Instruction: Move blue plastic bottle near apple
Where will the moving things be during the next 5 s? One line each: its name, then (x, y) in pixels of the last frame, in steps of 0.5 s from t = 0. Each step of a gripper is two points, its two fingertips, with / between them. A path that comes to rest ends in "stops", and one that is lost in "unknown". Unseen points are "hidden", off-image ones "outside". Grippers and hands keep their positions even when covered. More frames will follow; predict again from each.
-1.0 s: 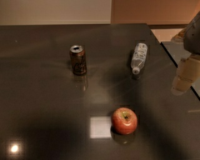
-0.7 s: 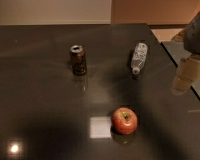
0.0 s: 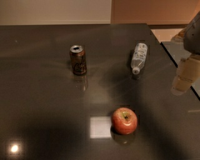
robot gripper: (172, 41)/(176, 93) (162, 33)/(171, 81) (153, 25)/(167, 68) (141, 20)/(161, 59) (130, 15)/(154, 49) (130, 22)/(159, 52) (131, 28)/(164, 54) (130, 35)/(166, 57) (125, 41)/(162, 61) (124, 46)/(157, 63) (128, 54)/(150, 65)

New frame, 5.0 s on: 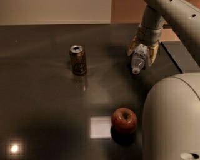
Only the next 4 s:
clear plastic bottle with blue label: (139, 58) (141, 57) (142, 57) (141, 63) (141, 75) (136, 80) (131, 85) (127, 87) (125, 87)
robot gripper: (128, 54)/(150, 65) (132, 57)/(147, 64) (132, 56)/(147, 64) (131, 60)/(146, 71) (129, 69)/(142, 83) (123, 74)/(136, 89) (117, 79)/(129, 94) (112, 82)/(124, 97) (111, 81)/(122, 96)

